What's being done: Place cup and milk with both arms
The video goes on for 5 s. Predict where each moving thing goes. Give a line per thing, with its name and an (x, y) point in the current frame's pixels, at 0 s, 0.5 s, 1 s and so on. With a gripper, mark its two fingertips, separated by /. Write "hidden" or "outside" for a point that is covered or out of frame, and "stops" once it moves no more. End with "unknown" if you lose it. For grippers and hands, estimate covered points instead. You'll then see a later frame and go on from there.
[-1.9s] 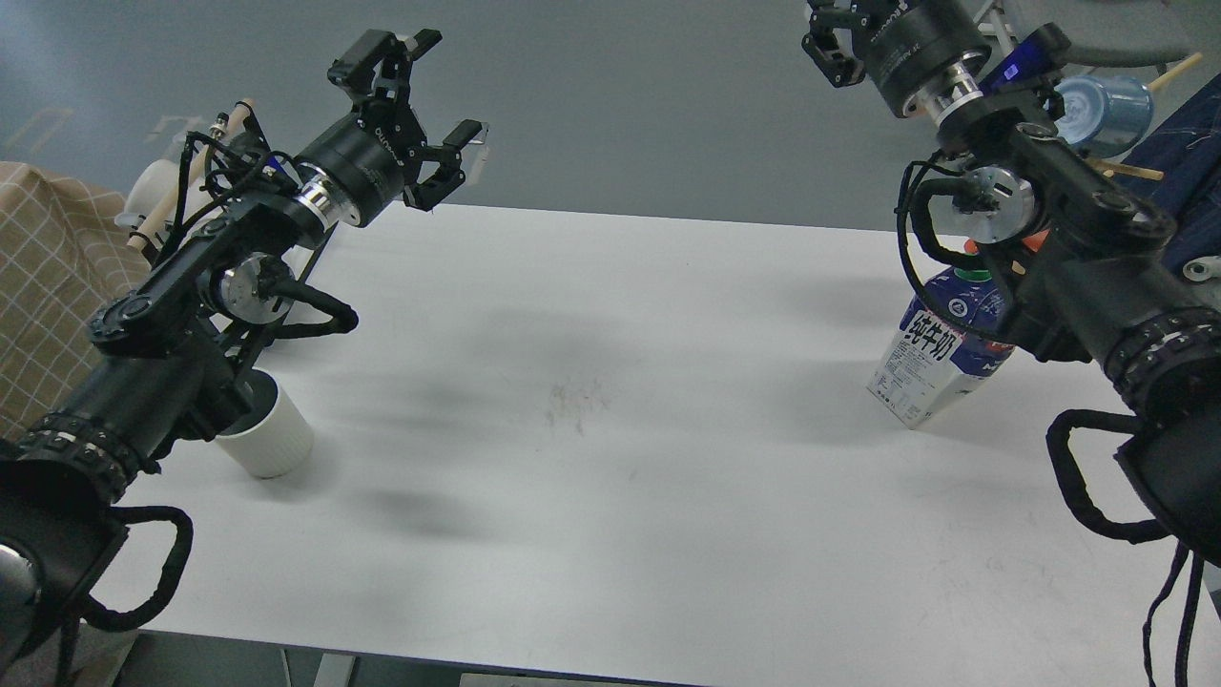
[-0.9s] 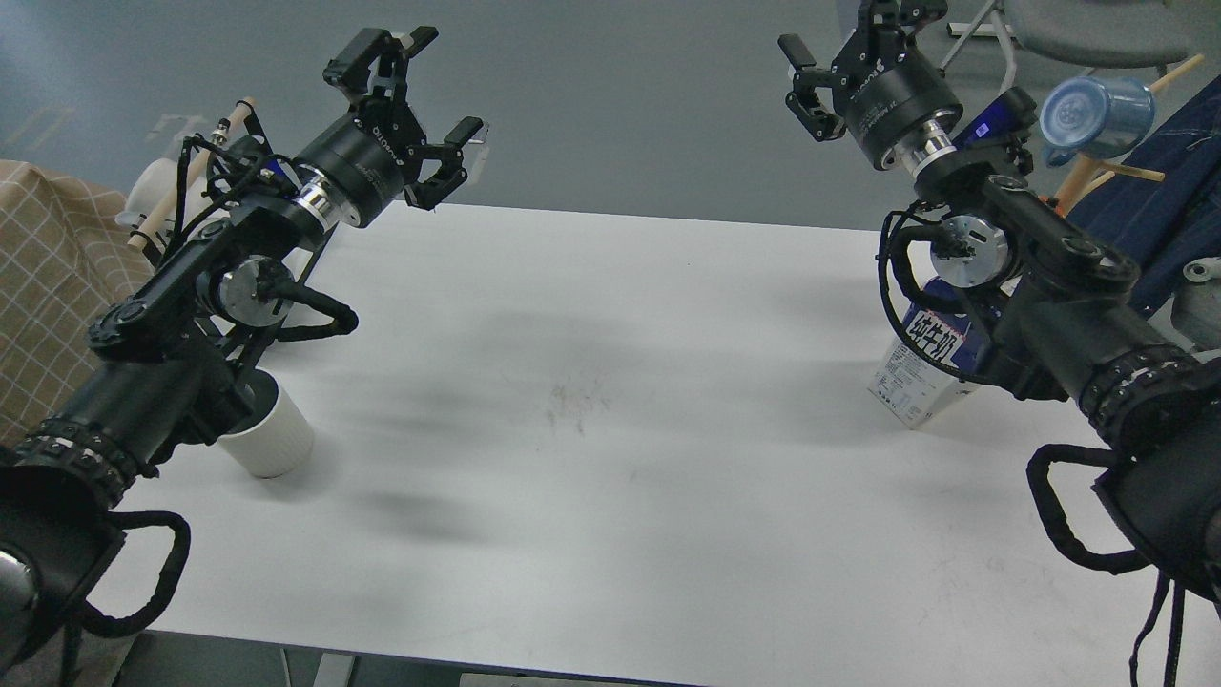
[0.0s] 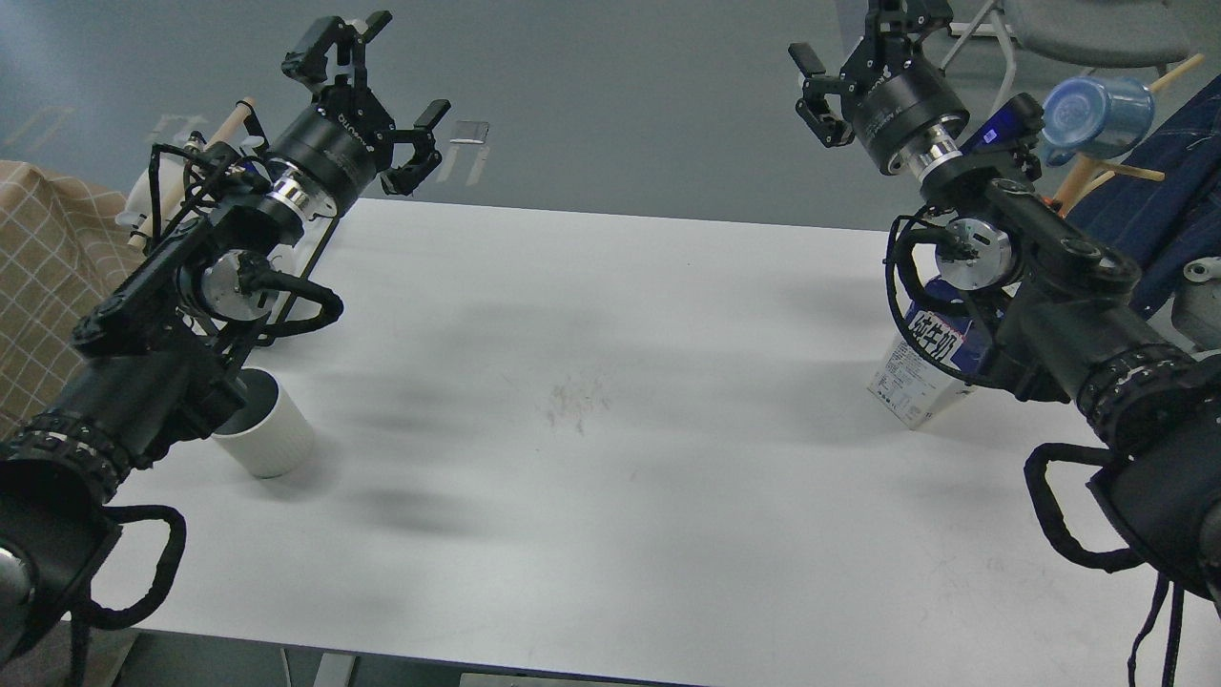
robot's left gripper: (382, 21)/(437, 103) (393, 13)/(449, 95) (397, 17)/(449, 100) (408, 14)/(459, 98) (421, 55)/(430, 133) (289, 195)/(237, 219) (202, 338)/(132, 350) (216, 408)/(145, 420) (224, 409)/(155, 424) (229, 415)/(185, 425) (204, 422)/(204, 422)
robot's right gripper: outside/(794, 45) outside/(802, 49) outside/(802, 50) outside/(801, 47) outside/(799, 48) outside/(794, 48) outside/(793, 57) outside/(788, 72) outside/(788, 77) (841, 4)/(788, 85) (841, 5)/(788, 87)

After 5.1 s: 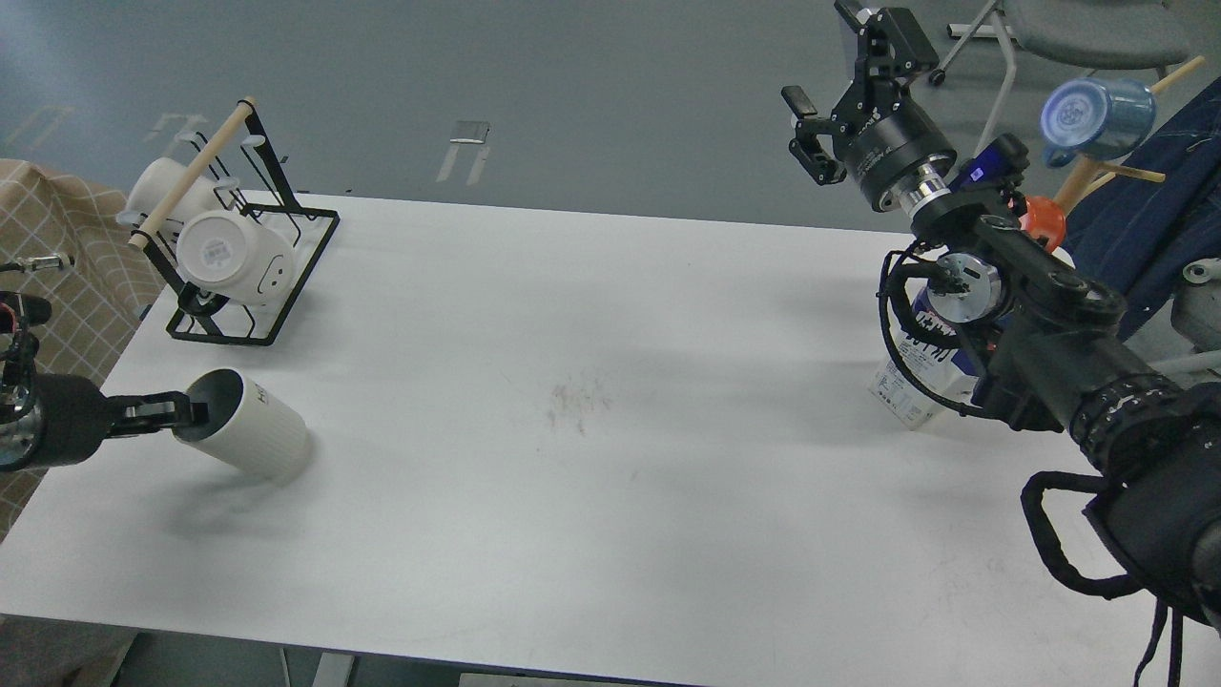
white cup with dark interior: (242, 424) (330, 391) (465, 340) (573, 330) (619, 385) (605, 383) (588, 391) (571, 399) stops
robot's left gripper: (195, 419)/(195, 419) (282, 381)/(282, 381) (420, 321)/(420, 321) (552, 296)/(552, 296) (597, 358)/(597, 358) (576, 350)/(576, 350) (556, 363)/(556, 363) (566, 383)/(531, 349) (563, 366)/(512, 318) (537, 59)/(466, 57) outside/(425, 25)
robot's right gripper: (841, 6)/(788, 87) (841, 6)/(788, 88) (840, 3)/(788, 85) outside/(787, 40) outside outside outside outside/(782, 7) outside/(783, 17) outside outside

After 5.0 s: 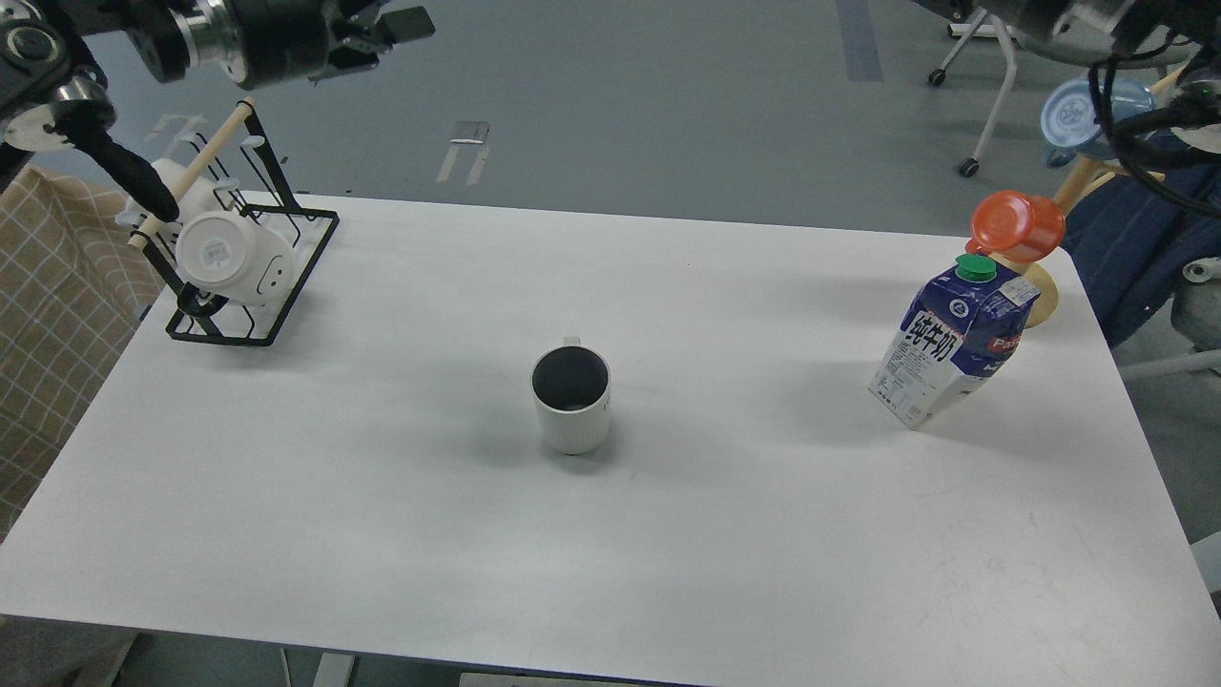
blue and white milk carton: (952, 343) (952, 343) (952, 343) (952, 343) (952, 343) (944, 337) (861, 284) (721, 312) (671, 330) (659, 331) (656, 336)
robot's left gripper: outside/(427, 32) (474, 22)/(449, 98) outside/(473, 79) outside/(476, 83) outside/(477, 84) outside/(479, 85) stops
robot's right gripper: outside (1098, 131)/(1155, 131) (1082, 353)/(1154, 317) (974, 373)/(1036, 345) (939, 356)/(973, 341) (958, 345)/(958, 345) (873, 289)/(873, 289) (735, 317)/(735, 317) (681, 333)/(681, 333) (661, 355)/(698, 316) (672, 362)/(716, 318)

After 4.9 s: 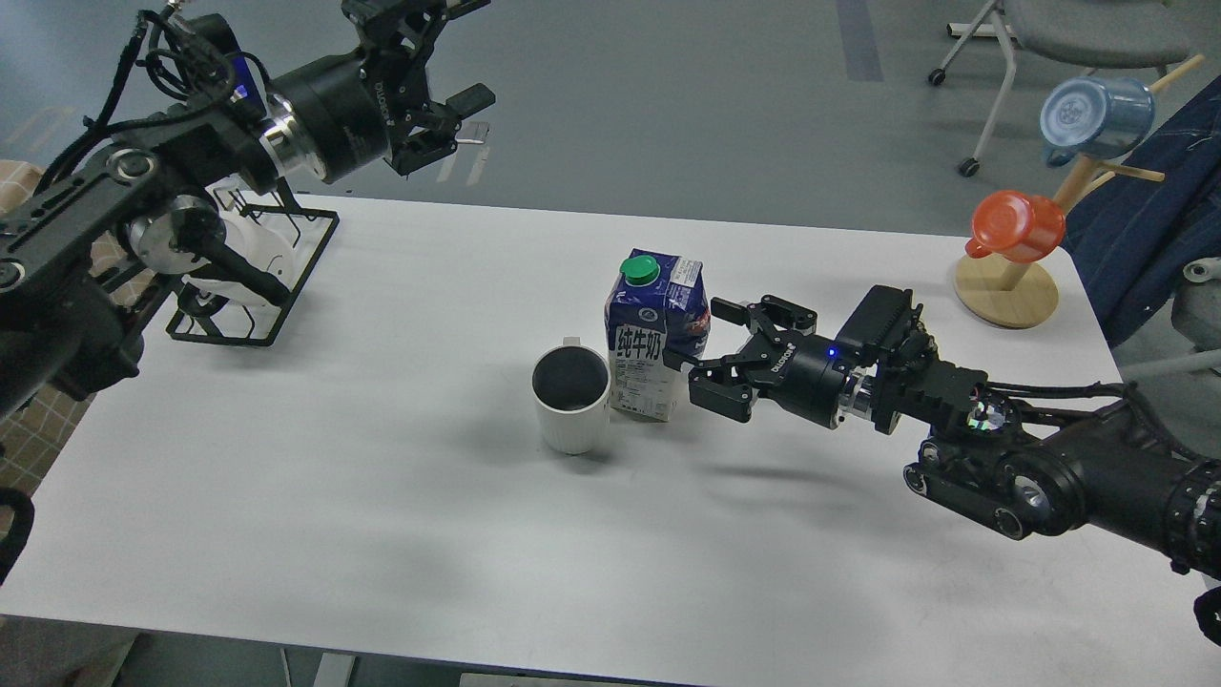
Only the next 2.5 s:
robot's left gripper: outside/(483, 90) outside/(484, 92) outside/(485, 91) outside/(442, 28) outside/(431, 54) (419, 27)/(460, 110)
robot's right gripper: (666, 363)/(710, 319) (705, 364)/(748, 322) (835, 299)/(880, 269) outside outside outside/(787, 23)

